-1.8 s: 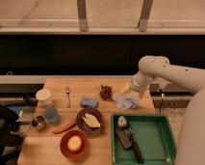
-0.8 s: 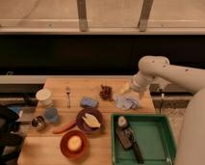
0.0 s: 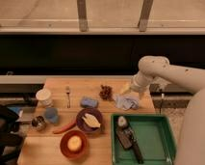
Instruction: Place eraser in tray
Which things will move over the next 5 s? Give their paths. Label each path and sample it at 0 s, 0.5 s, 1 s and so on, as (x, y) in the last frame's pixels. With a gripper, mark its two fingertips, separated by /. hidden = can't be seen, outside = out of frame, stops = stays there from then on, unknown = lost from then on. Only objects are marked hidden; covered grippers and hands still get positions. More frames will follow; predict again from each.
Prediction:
robot's right gripper: (122, 93)/(141, 97) (122, 93)/(141, 97) (121, 101)/(140, 104) (123, 111)/(143, 113) (125, 121)/(146, 122) (125, 125)/(146, 127) (125, 126)/(146, 127) (124, 135)/(145, 135) (120, 140)/(141, 140) (117, 142)/(138, 141) (118, 141)/(139, 141)

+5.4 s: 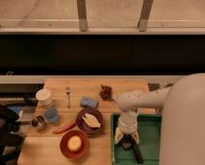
dark rectangular eraser: (124, 138) (126, 138) (130, 137) (131, 138) (134, 137) (135, 134) (135, 131) (134, 130) (131, 132) (129, 134) (129, 134)
black-handled brush with white head: (131, 138) (133, 139) (136, 139) (138, 139) (140, 139) (141, 139) stops
robot's right gripper: (117, 142)/(137, 141) (120, 142)/(133, 142) (129, 140)/(130, 140) (130, 140)/(132, 140) (132, 139)/(133, 139) (135, 135)/(137, 135) (139, 131)/(140, 131) (133, 131)/(135, 131) (128, 134)/(130, 134) (125, 135)/(130, 136) (120, 134)/(138, 135)

